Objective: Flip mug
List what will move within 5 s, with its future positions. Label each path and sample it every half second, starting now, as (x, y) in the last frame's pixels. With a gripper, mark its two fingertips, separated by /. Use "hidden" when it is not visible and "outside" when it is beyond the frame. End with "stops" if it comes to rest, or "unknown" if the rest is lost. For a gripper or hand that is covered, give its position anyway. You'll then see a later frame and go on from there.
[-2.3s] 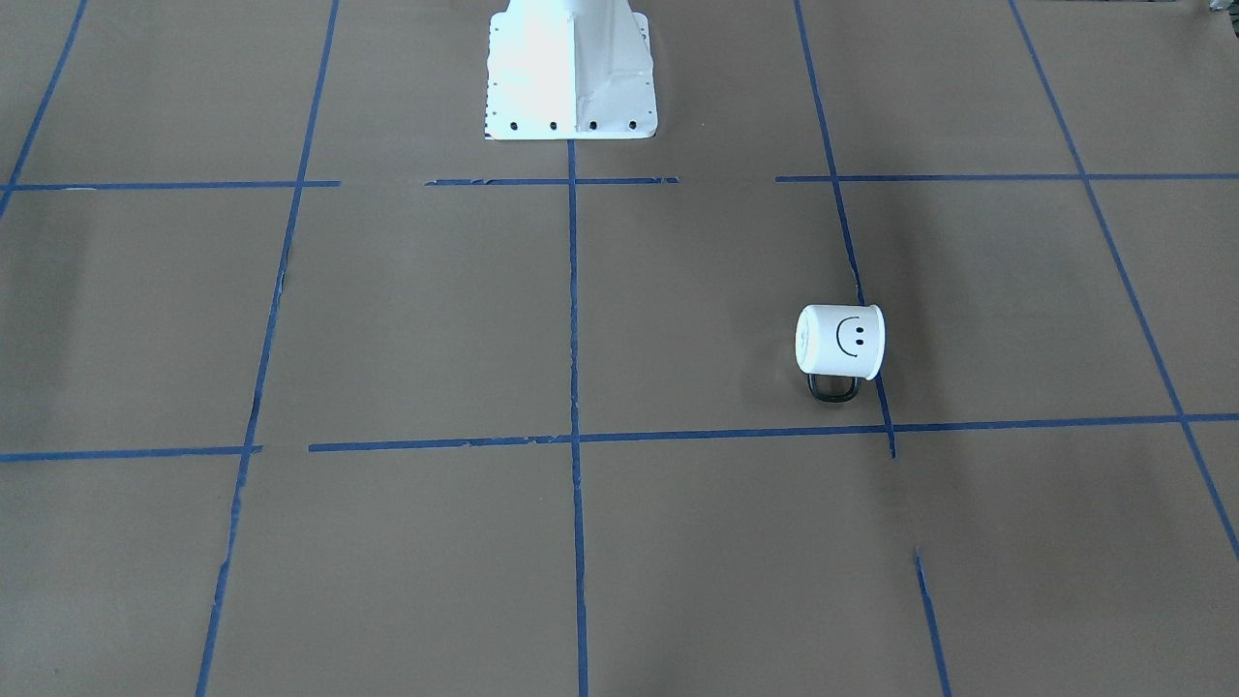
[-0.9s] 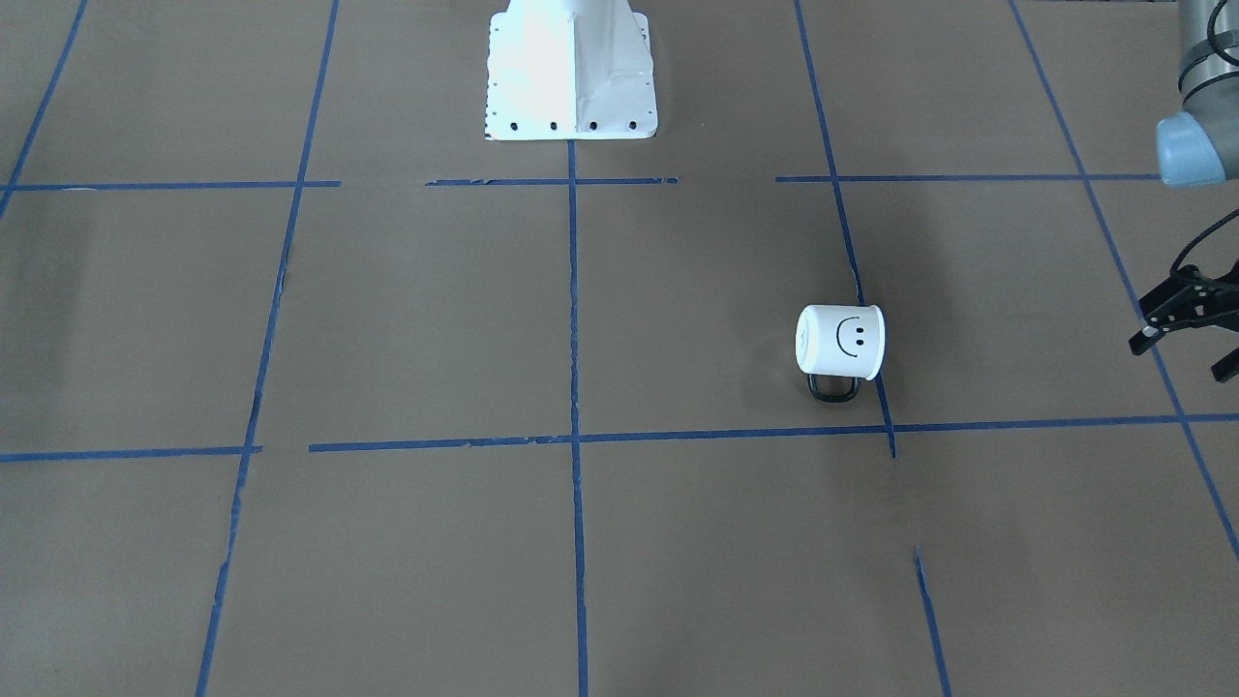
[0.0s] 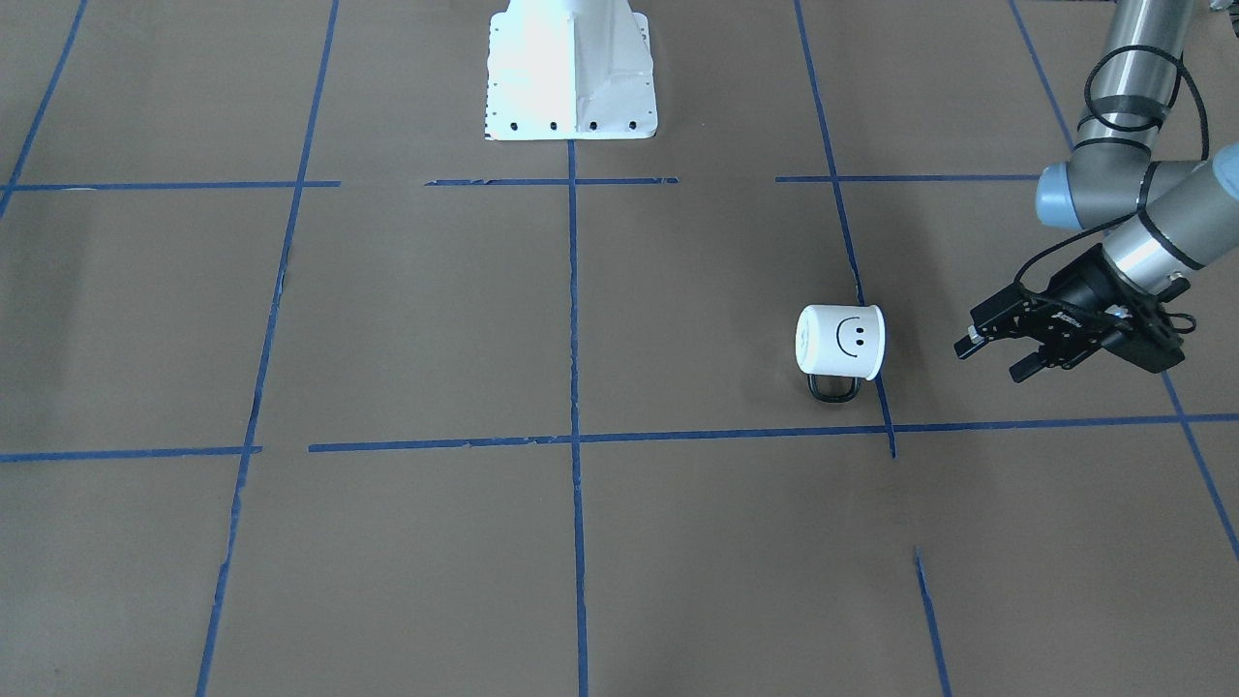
white smiley mug with black handle: (840, 345) (840, 345) (840, 345) (840, 345) (840, 345) (837, 341) (833, 336) (829, 331) (791, 287) (730, 303) (665, 329)
robot's left gripper: (990, 376)/(942, 358) (969, 365)/(936, 357) (935, 357)/(912, 346) (906, 349)/(884, 335) (877, 344)/(854, 329) (864, 343)/(841, 327) (847, 343)/(833, 334) (817, 316)/(815, 315) (782, 275)/(781, 274) (715, 292)/(713, 291) (630, 325)/(626, 325)

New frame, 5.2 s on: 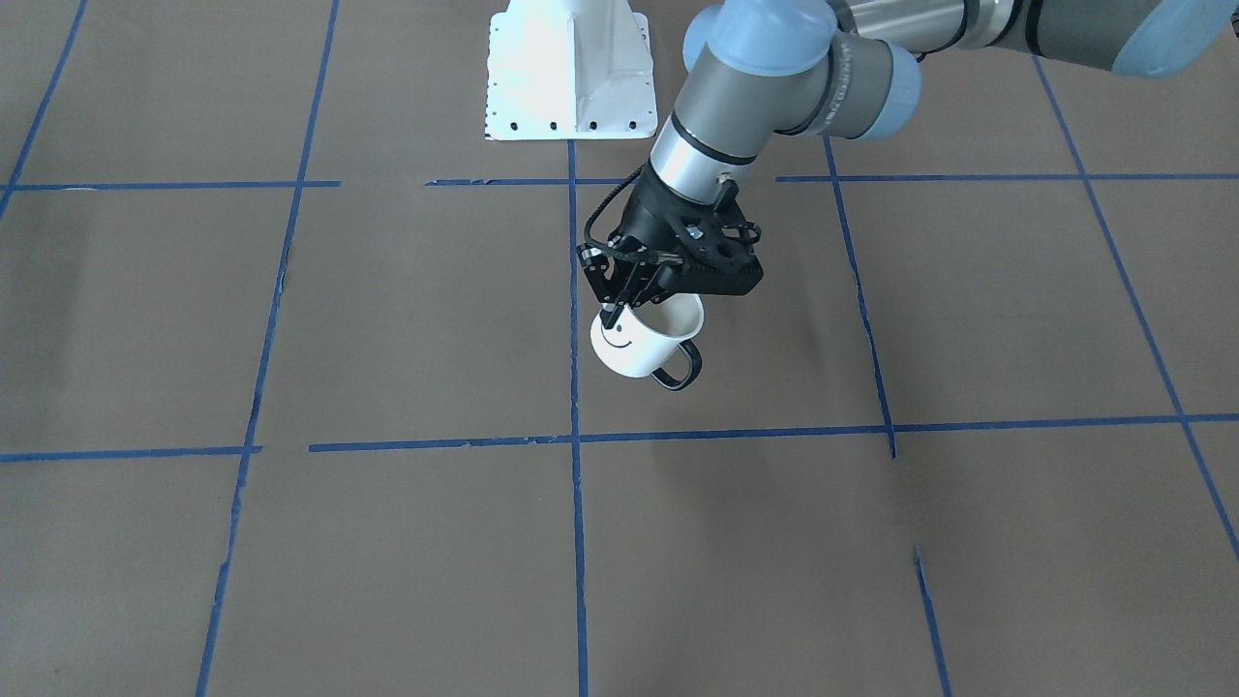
white smiley mug with black handle: (645, 337) (620, 344) (595, 351) (587, 349) stops
robot's left gripper: (612, 326)/(607, 326) (566, 340)/(562, 340) (556, 349)/(552, 349) (553, 346)/(549, 346) (561, 340)/(532, 337) (573, 329)/(504, 322) (588, 320)/(510, 310) (687, 313)/(602, 295) (895, 372)/(802, 349) (1173, 390)/(1071, 369) outside/(1237, 324)

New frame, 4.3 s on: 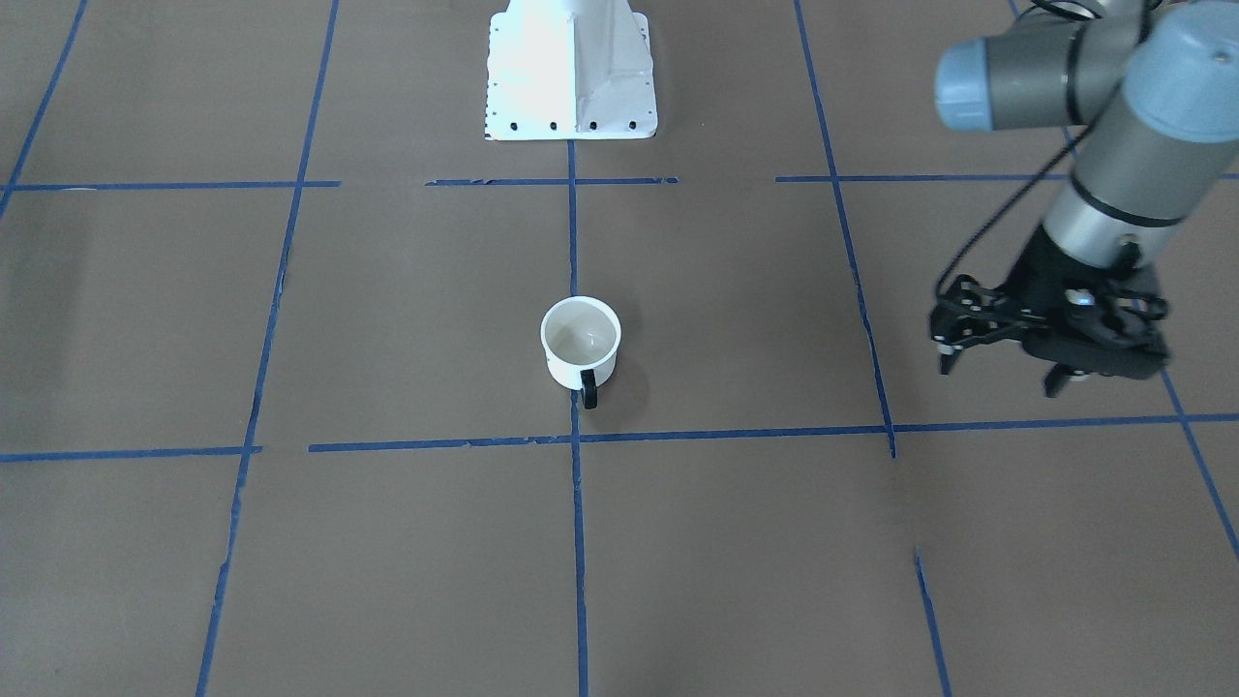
robot's left gripper: (1075, 391)/(978, 369) outside/(1203, 344) outside outside outside stops

